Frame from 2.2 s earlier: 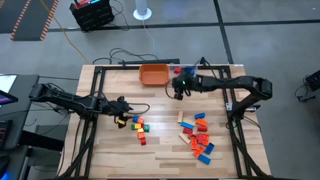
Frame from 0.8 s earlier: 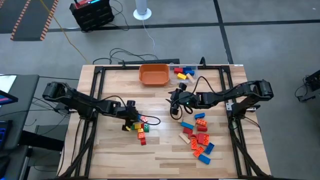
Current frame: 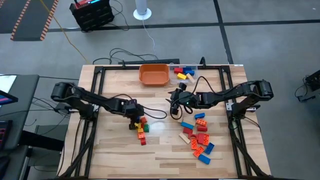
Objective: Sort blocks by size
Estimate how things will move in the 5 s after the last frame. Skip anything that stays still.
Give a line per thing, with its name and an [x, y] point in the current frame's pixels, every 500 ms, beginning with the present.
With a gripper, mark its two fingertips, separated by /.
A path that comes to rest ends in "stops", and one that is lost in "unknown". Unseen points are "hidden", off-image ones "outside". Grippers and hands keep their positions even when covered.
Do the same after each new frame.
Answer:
robot's left gripper: [140, 114]/[141, 120] [134, 110]/[134, 117] [129, 110]/[132, 116] [130, 111]/[132, 118] [131, 111]/[132, 114] [137, 102]/[138, 106] [149, 78]/[150, 82] [150, 75]/[151, 78] [150, 77]/[151, 83] [145, 110]/[142, 116] [134, 118]/[133, 126]
robot's right gripper: [166, 99]/[168, 92] [166, 99]/[168, 93] [166, 99]/[168, 92] [165, 99]/[168, 93] [165, 101]/[168, 94] [166, 108]/[169, 101] [167, 106]/[170, 99] [169, 107]/[171, 100] stops

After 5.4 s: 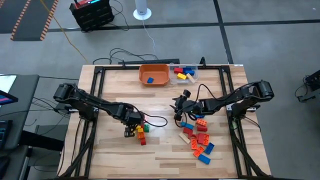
robot's left gripper: [133, 120]/[133, 128] [134, 123]/[134, 132] [135, 122]/[135, 131] [134, 123]/[134, 131] [134, 118]/[134, 122] [144, 84]/[146, 87] [148, 76]/[149, 80] [149, 79]/[150, 86] [145, 107]/[144, 115] [146, 113]/[147, 121] [142, 115]/[142, 122]

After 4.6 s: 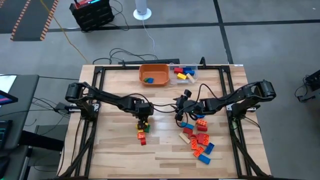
small orange brick: hidden hidden hidden hidden [145, 89] hidden hidden [146, 71] stops
long blue brick: [199, 116] [199, 116] [199, 116] [199, 116] [199, 116] [199, 116] [199, 116] [199, 116] hidden [214, 114] [214, 114]
long orange brick: [202, 122] [202, 122] [202, 122] [202, 122] [202, 122] [202, 122] [202, 122] [202, 122] [202, 122] [213, 126] [218, 127]
robot's left gripper: [146, 114]/[147, 121] [141, 115]/[141, 122] [143, 116]/[142, 123] [144, 116]/[144, 120] [147, 86]/[147, 90] [151, 75]/[153, 78] [150, 71]/[153, 78] [151, 88]/[152, 97] [146, 95]/[147, 103] [144, 96]/[145, 105] [144, 96]/[144, 105]
robot's right gripper: [170, 105]/[173, 99] [171, 105]/[173, 99] [171, 105]/[173, 99] [171, 105]/[173, 99] [171, 105]/[173, 99] [171, 105]/[174, 98] [172, 105]/[175, 99] [189, 112]/[191, 105] [197, 121]/[196, 114] [200, 120]/[199, 113] [207, 116]/[208, 109]

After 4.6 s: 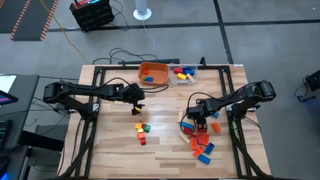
long blue brick: [214, 114] [214, 114] [216, 113] [216, 113] [213, 113] [207, 112] hidden hidden hidden [181, 73] [181, 73]
robot's left gripper: [144, 96]/[145, 105] [144, 96]/[145, 104] [142, 97]/[143, 105] [143, 96]/[144, 105] [142, 97]/[143, 105] [139, 92]/[140, 101] [137, 93]/[138, 102] [134, 92]/[136, 101] [134, 92]/[136, 101] [135, 96]/[137, 105] [135, 97]/[137, 105]
robot's right gripper: [199, 120]/[199, 113] [208, 116]/[210, 109] [214, 115]/[217, 109] [212, 115]/[215, 109] [213, 114]/[216, 110] [194, 108]/[196, 103] [176, 78]/[179, 73] [177, 73]/[179, 68] [175, 82]/[177, 75] [186, 114]/[188, 107] [197, 127]/[199, 120]

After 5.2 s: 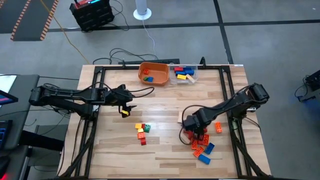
red cylinder block: [202, 129] hidden hidden hidden [174, 71] [173, 75] stops
robot's left gripper: [135, 97]/[137, 105] [135, 96]/[137, 105] [135, 96]/[137, 105] [135, 97]/[136, 106] [134, 98]/[135, 106] [135, 108]/[136, 117] [139, 124]/[138, 133] [143, 128]/[142, 137] [142, 128]/[142, 131] [142, 128]/[142, 130] [138, 127]/[137, 131]
robot's right gripper: [199, 131]/[201, 124] [201, 131]/[203, 125] [195, 124]/[196, 119] [180, 87]/[181, 83] [175, 76]/[178, 71] [170, 77]/[173, 70] [170, 92]/[173, 86] [171, 95]/[174, 88] stops

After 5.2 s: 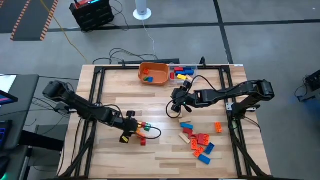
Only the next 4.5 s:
green studded brick: [147, 127] [147, 127] [147, 127] [155, 113] [162, 100] [170, 87] stops
small orange brick: [141, 136] [142, 136] [146, 133] [153, 146] [161, 159] [168, 172] stops
robot's right gripper: [171, 97]/[174, 90] [171, 97]/[174, 90] [171, 97]/[174, 90] [171, 97]/[175, 91] [173, 104]/[176, 97] [173, 110]/[175, 103] stops

